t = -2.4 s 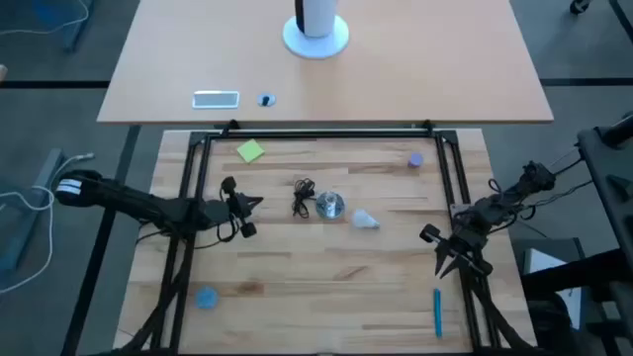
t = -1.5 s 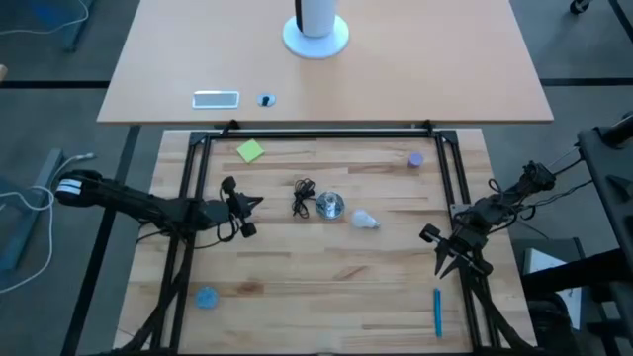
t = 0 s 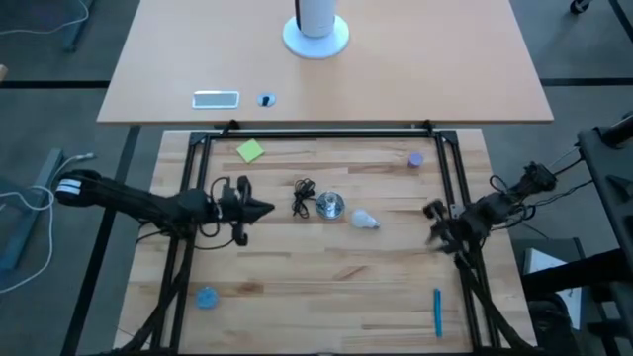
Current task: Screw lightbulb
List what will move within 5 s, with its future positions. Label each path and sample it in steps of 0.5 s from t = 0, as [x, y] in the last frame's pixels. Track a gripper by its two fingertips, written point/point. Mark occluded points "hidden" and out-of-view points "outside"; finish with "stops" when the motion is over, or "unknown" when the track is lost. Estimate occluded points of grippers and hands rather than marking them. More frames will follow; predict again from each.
white lightbulb: [365, 220] [365, 220] [365, 220] [365, 220] [365, 220] [365, 220] hidden hidden [352, 189] [354, 184] [349, 182]
robot's left gripper: [275, 207]/[275, 207] [289, 199]/[289, 199] [298, 210]/[298, 210] [301, 213]/[301, 213] [314, 197]/[314, 197] [300, 205]/[300, 205] [299, 209]/[299, 209] [298, 210]/[298, 210] [302, 206]/[302, 206] [303, 193]/[303, 193] [302, 189]/[302, 189]
robot's right gripper: [426, 246]/[423, 241] [402, 216]/[401, 212] [387, 207]/[387, 203] [386, 205]/[386, 200] [385, 192]/[387, 188] [373, 223]/[375, 212] [369, 228]/[371, 214] [366, 226]/[368, 214] [360, 210]/[362, 204] [346, 188]/[348, 181] [339, 188]/[341, 182]

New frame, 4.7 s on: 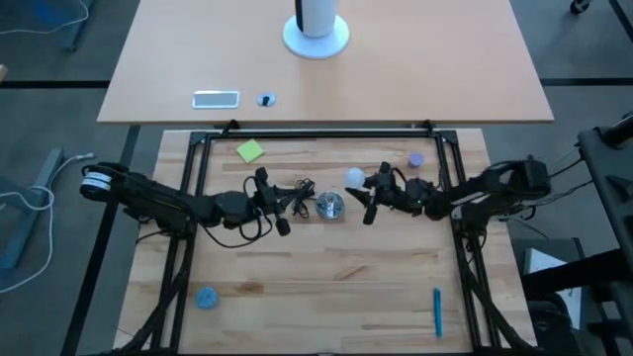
white lightbulb: [355, 180] [345, 184] [335, 188] [331, 190] stops
robot's left gripper: [302, 190]/[302, 190] [302, 187]/[302, 187] [302, 189]/[302, 189] [302, 184]/[302, 184] [314, 187]/[314, 187] [320, 186]/[320, 186] stops
robot's right gripper: [347, 186]/[349, 180] [332, 190]/[334, 183] [326, 193]/[329, 186] [325, 195]/[327, 189] [325, 196]/[328, 189] stops

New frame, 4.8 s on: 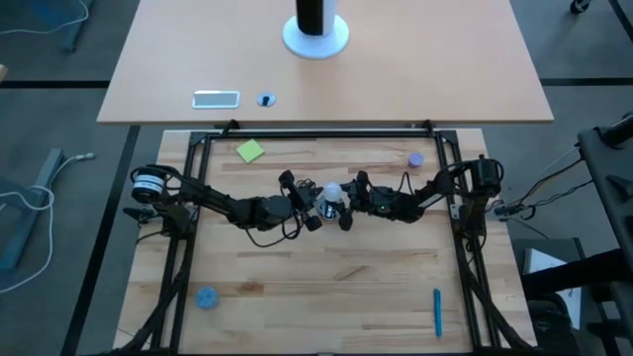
robot's left gripper: [322, 188]/[322, 188] [322, 188]/[322, 188] [322, 188]/[322, 188] [322, 189]/[322, 189] [322, 189]/[322, 189] [321, 189]/[321, 189] [307, 188]/[307, 188] [307, 206]/[307, 206] [309, 213]/[309, 213] [313, 213]/[313, 213] [319, 202]/[319, 202]
robot's right gripper: [326, 200]/[332, 187] [326, 202]/[332, 187] [326, 203]/[332, 187] [326, 204]/[332, 188] [328, 207]/[334, 191] [330, 211]/[336, 193] [340, 214]/[346, 196] [348, 199]/[351, 191] [349, 194]/[349, 194] [346, 195]/[346, 195] [347, 189]/[347, 189]

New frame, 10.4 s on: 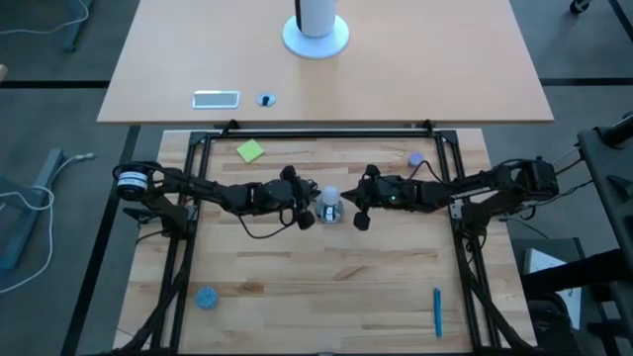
robot's left gripper: [320, 193]/[320, 193] [319, 206]/[319, 206] [321, 199]/[321, 199] [319, 203]/[319, 203] [320, 196]/[320, 196] [318, 203]/[318, 203] [319, 196]/[319, 196] [321, 200]/[321, 200] [318, 196]/[318, 196] [320, 200]/[320, 200] [318, 194]/[318, 194]

